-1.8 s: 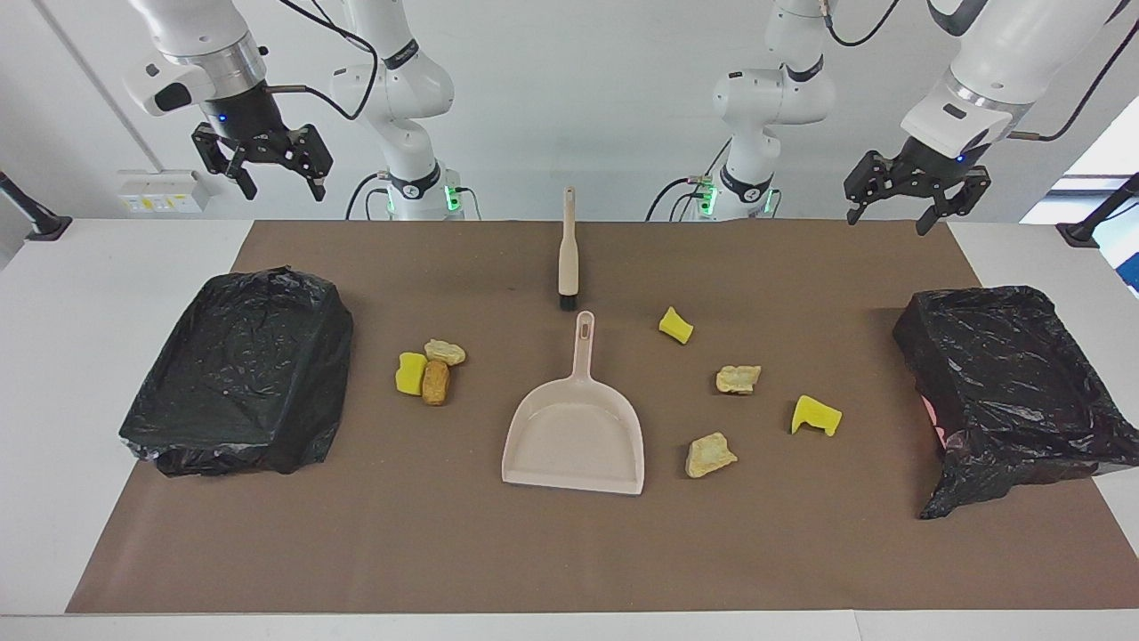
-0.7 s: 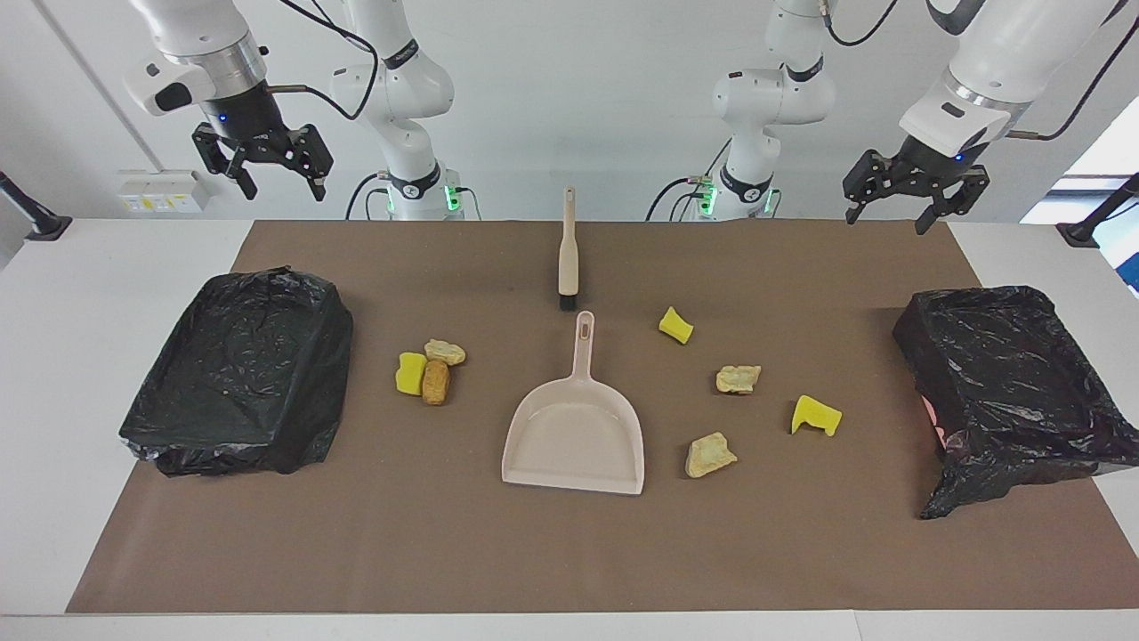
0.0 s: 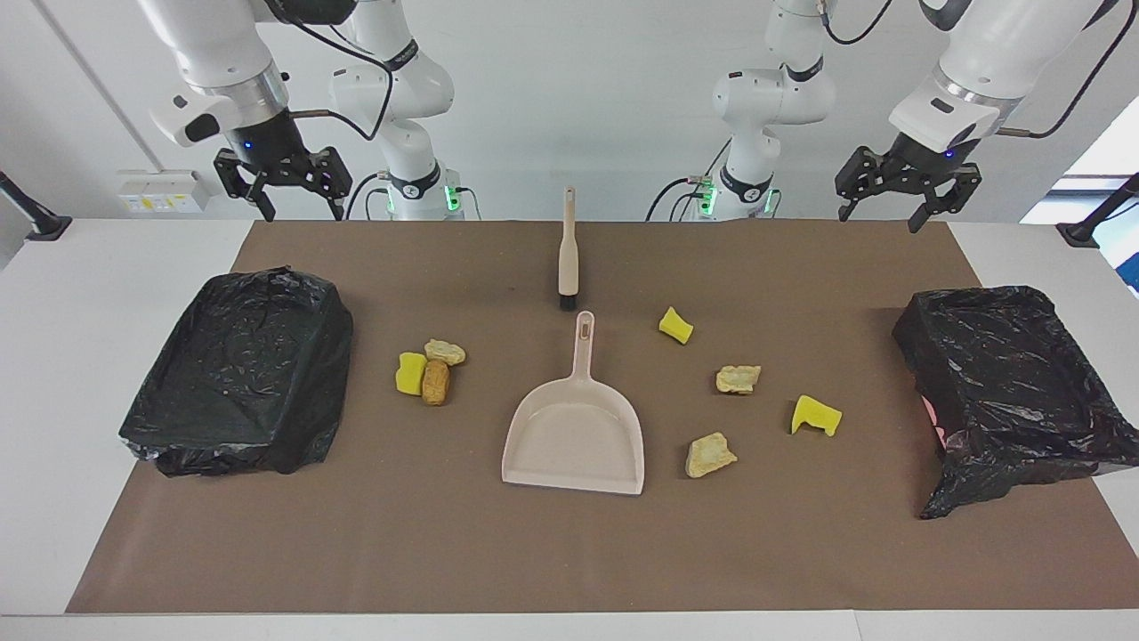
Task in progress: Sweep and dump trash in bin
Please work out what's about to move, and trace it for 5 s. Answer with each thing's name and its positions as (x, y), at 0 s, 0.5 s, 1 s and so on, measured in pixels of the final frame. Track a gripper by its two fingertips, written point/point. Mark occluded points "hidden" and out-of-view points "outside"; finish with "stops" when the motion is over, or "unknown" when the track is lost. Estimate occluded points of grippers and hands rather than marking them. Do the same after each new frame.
beige dustpan: (575, 424) (575, 424) (575, 424) (575, 424) (575, 424) (575, 424) (574, 422) (577, 426) (536, 401) (514, 374) (537, 361)
beige hand brush: (568, 253) (568, 253) (568, 253) (568, 253) (568, 253) hidden hidden (571, 253) (612, 272) (707, 327) (808, 373)
robot's left gripper: (847, 216)/(912, 226) (782, 201)/(843, 212) (678, 197)/(732, 205) (599, 196)/(647, 201) (559, 209)/(602, 213) (550, 214)/(590, 218) (551, 221)/(588, 223) (566, 225)/(577, 226) (599, 229)/(611, 228) (687, 285)/(699, 282) (793, 330)/(807, 328)
robot's right gripper: (273, 216)/(337, 216) (336, 278)/(396, 278) (432, 322)/(484, 329) (510, 340)/(559, 345) (546, 346)/(594, 349) (558, 348)/(603, 350) (573, 352)/(589, 352) (554, 353)/(571, 350) (471, 330)/(488, 321) (437, 326)/(448, 312) (473, 323)/(481, 309)

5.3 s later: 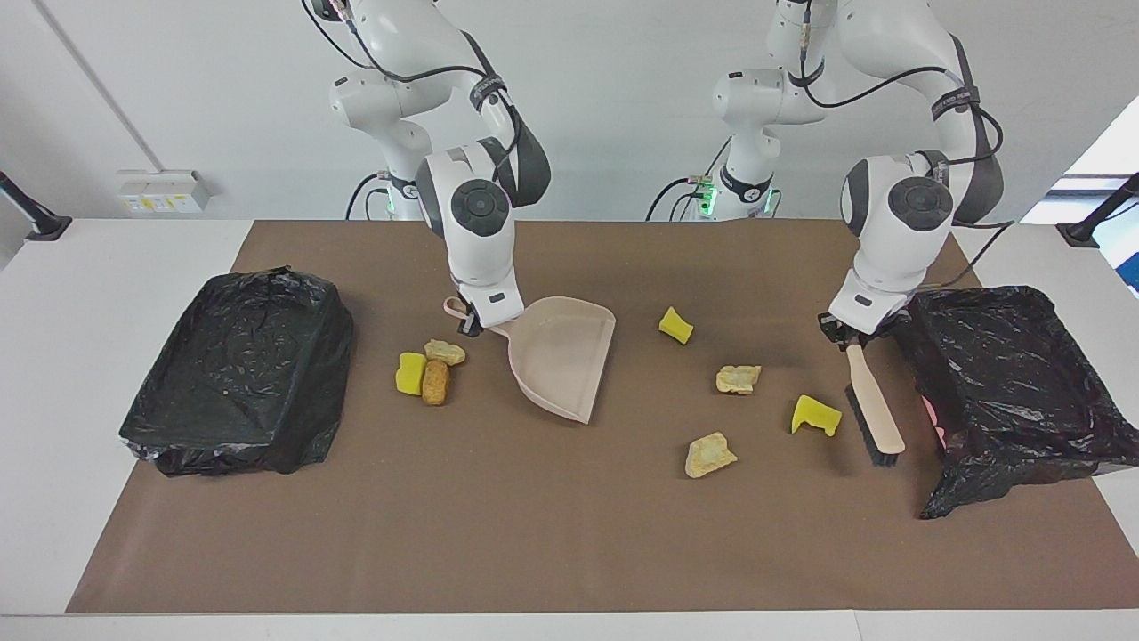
beige hand brush: (870, 401) (825, 386) (781, 371) (710, 350) (633, 324) (613, 304) (648, 279) (666, 261) (649, 268) (636, 286) (613, 301)
small yellow sponge piece: (675, 326) (675, 326) (675, 326) (673, 325) (649, 308) (644, 310) (644, 310) (644, 310) (643, 310) (631, 324) (600, 338)
notched yellow sponge piece: (815, 415) (783, 411) (751, 406) (685, 391) (601, 368) (575, 364) (584, 367) (586, 363) (586, 360) stops
pale bread chunk: (737, 379) (736, 378) (735, 378) (672, 362) (574, 337) (556, 344) stops
robot's left gripper: (844, 348)/(859, 346) (845, 347)/(860, 346) (773, 322)/(786, 323) (694, 303)/(706, 302) (623, 277)/(635, 278) (595, 258)/(607, 259) (628, 232)/(640, 229) (629, 228)/(638, 221) (608, 247)/(616, 240) (609, 270)/(618, 264) (586, 268)/(597, 267)

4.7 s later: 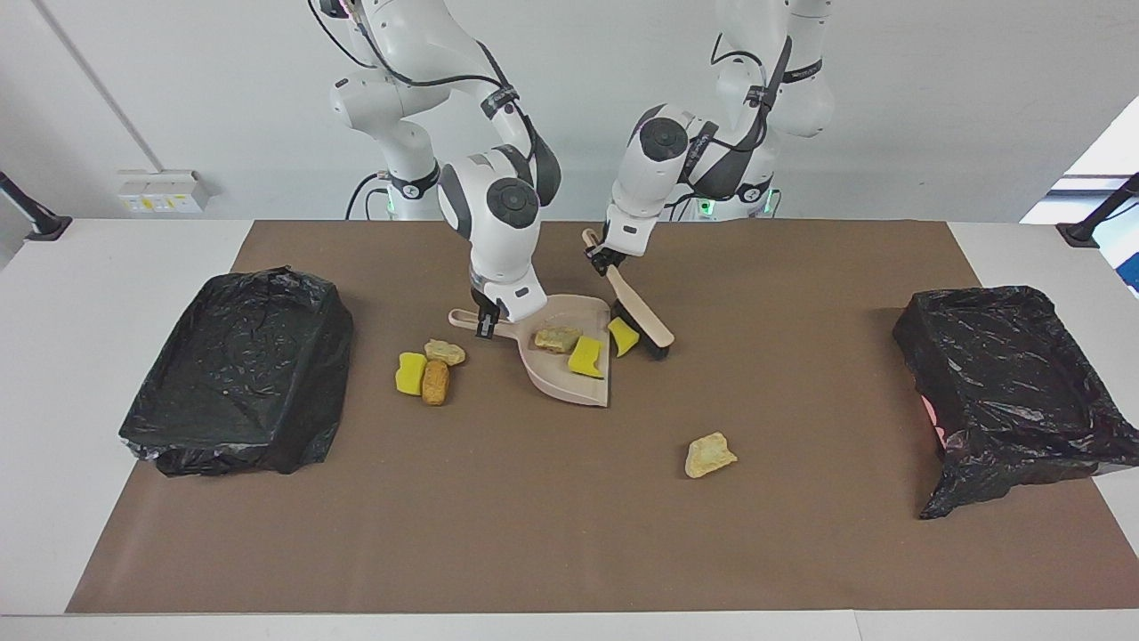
beige hand brush: (632, 297) (597, 304) (613, 312) (660, 337) (758, 400) (770, 440) (723, 418) (662, 370) (626, 342) (632, 333) (647, 297)
small yellow sponge piece: (623, 335) (582, 340) (596, 338) (610, 339) (614, 342) (616, 345) (616, 345) (614, 343) (595, 333) (587, 328) (579, 333)
notched yellow sponge piece: (586, 358) (572, 356) (567, 359) (564, 362) (566, 365) (567, 367) (568, 367) (566, 367) (561, 361) (561, 358) (549, 361)
large bread wedge: (710, 456) (710, 456) (710, 456) (710, 456) (710, 456) (710, 456) (680, 431) (630, 385) (594, 366) (584, 361) (573, 368)
robot's left gripper: (601, 273)/(611, 269) (581, 262)/(592, 262) (589, 259)/(602, 259) (646, 286)/(660, 287) (763, 349)/(778, 352) (791, 391)/(806, 396) (747, 372)/(759, 379) (688, 324)/(699, 331) (631, 289)/(642, 294) (638, 284)/(651, 287) (638, 250)/(651, 249)

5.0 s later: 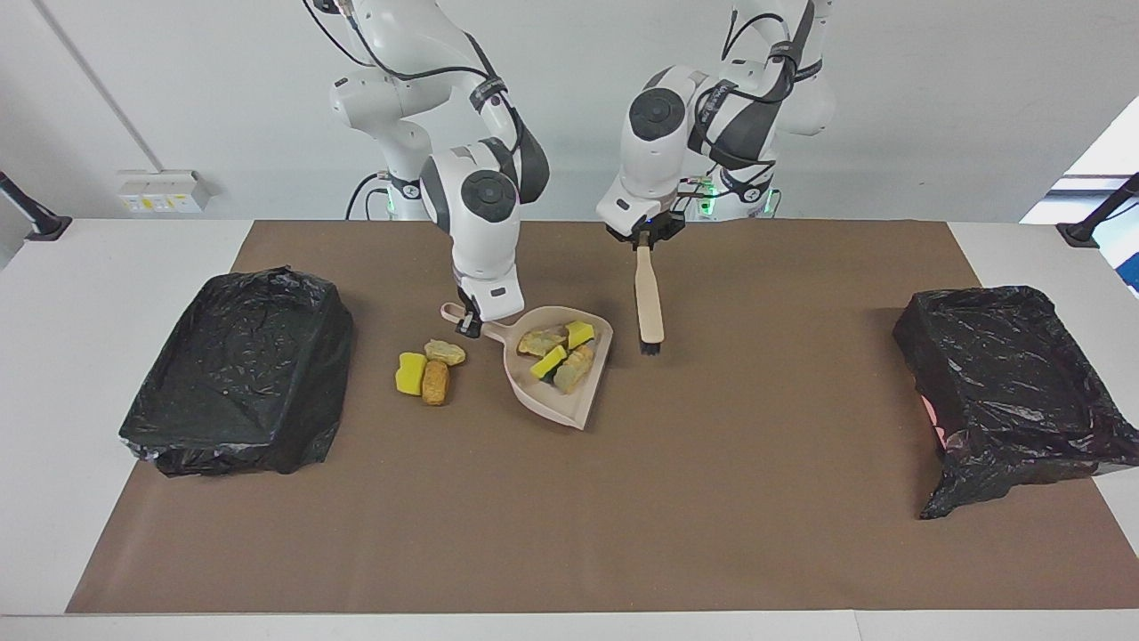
beige dustpan: (548, 360) (495, 360) (362, 355) (241, 329) (189, 327) (172, 332) (161, 333) (150, 333) (137, 327) (157, 295) (223, 289)
beige hand brush: (648, 296) (616, 249) (605, 238) (605, 238) (603, 237) stops
small yellow sponge piece: (578, 333) (530, 331) (404, 331) (286, 305) (233, 303) (224, 305) (249, 306) (254, 308) (251, 306) (251, 306) hidden
notched yellow sponge piece: (548, 361) (488, 358) (349, 354) (223, 325) (177, 327) (176, 336) (213, 345) (210, 342) (224, 342) (219, 350) (211, 357)
pale bread chunk: (539, 342) (485, 336) (361, 329) (244, 302) (188, 303) (177, 309) (219, 311) (229, 310) (220, 319) hidden (215, 322)
large bread wedge: (573, 369) (517, 370) (380, 369) (256, 341) (212, 339) (211, 342) (251, 352) stops
robot's left gripper: (636, 248)/(649, 248) (598, 210)/(610, 209) (590, 204)/(601, 203) (590, 206)/(601, 206) (593, 206)/(604, 206) (585, 209)/(612, 207) (614, 237)/(659, 239) (708, 238)/(764, 245) (804, 222)/(869, 228) (857, 239)/(925, 244) (848, 208)/(915, 216)
robot's right gripper: (475, 335)/(482, 322) (418, 318)/(428, 305) (286, 306)/(301, 294) (163, 271)/(180, 260) (96, 284)/(113, 271) (58, 298)/(71, 283) (48, 317)/(55, 300) (36, 325)/(37, 306) (20, 313)/(20, 294) (31, 285)/(32, 266) (115, 250)/(122, 233)

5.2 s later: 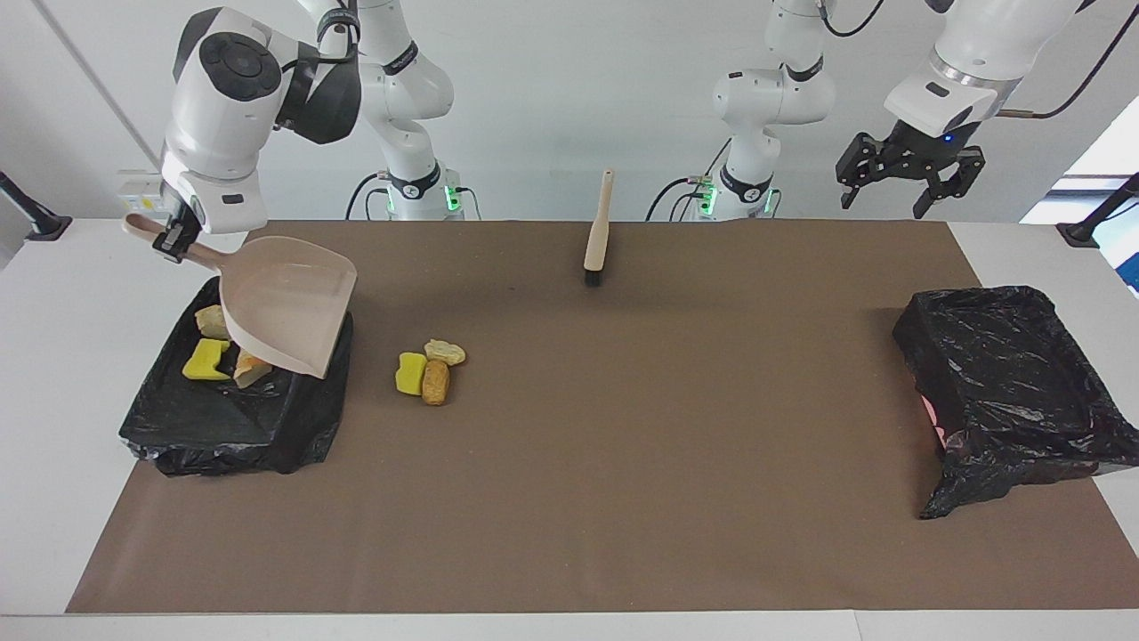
beige dustpan: (271, 297) (382, 329) (480, 365) (573, 411) (620, 432) stops
robot's left gripper: (850, 204)/(917, 212) (852, 204)/(919, 212) (851, 205)/(918, 212) (851, 204)/(918, 212) (851, 204)/(918, 212) (852, 204)/(919, 212) (844, 205)/(912, 214) (786, 227)/(853, 238) (687, 283)/(746, 297) (607, 335)/(658, 346) (600, 344)/(651, 353)
robot's right gripper: (176, 258)/(187, 243) (313, 263)/(331, 254) (445, 276)/(464, 273) (563, 344)/(580, 343) (608, 363)/(625, 362) (602, 360)/(636, 357) (568, 322)/(619, 321) (551, 241)/(600, 241) (567, 207)/(611, 208) (587, 200)/(627, 203) (587, 201)/(625, 204)

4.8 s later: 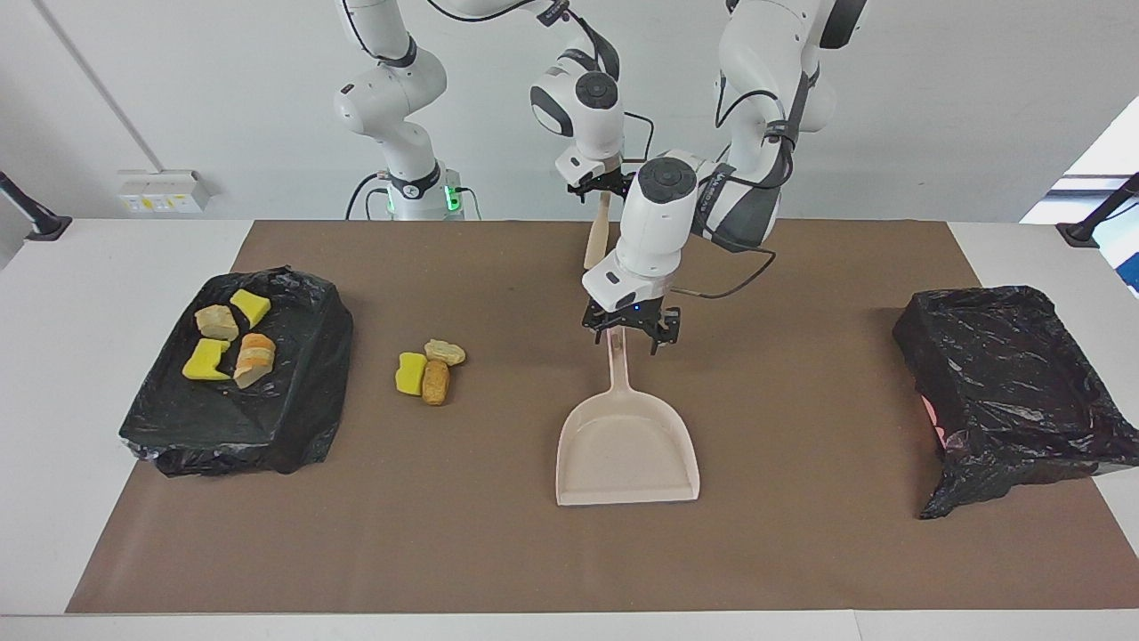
beige dustpan: (625, 436) (625, 436) (625, 436) (618, 439) (607, 425) (592, 400) (586, 379) (588, 366) (591, 355) stops
beige hand brush: (598, 231) (598, 231) (600, 240) (560, 249) (488, 277) (402, 319) (394, 349) (433, 350) (484, 342) (531, 334) (519, 324)
rectangular yellow sponge piece: (409, 372) (409, 372) (409, 372) (409, 372) (409, 372) (409, 372) (412, 372) (449, 362) (501, 357) (555, 353) (571, 354)
small ridged bread piece: (445, 353) (445, 353) (445, 353) (445, 353) (445, 353) (445, 353) (445, 353) (467, 340) (506, 328) (546, 321) (557, 324)
golden brown bread roll: (434, 381) (434, 381) (434, 381) (434, 381) (434, 381) (434, 381) (434, 381) (465, 380) (511, 383) (543, 400) (528, 382)
robot's left gripper: (600, 341)/(651, 351) (603, 348)/(653, 357) (595, 363)/(644, 369) (610, 369)/(628, 371) (621, 366)/(638, 370) (636, 337)/(649, 347) (642, 332)/(650, 346) (646, 326)/(654, 339) (646, 318)/(652, 331) stops
robot's right gripper: (586, 201)/(625, 204) (592, 204)/(618, 206) (603, 211)/(614, 213) (574, 216)/(585, 218) (497, 234)/(510, 236) (402, 273)/(415, 275) (384, 306)/(398, 307) (423, 309)/(435, 309) (486, 299)/(498, 299) (539, 292)/(550, 291) (531, 265)/(543, 262)

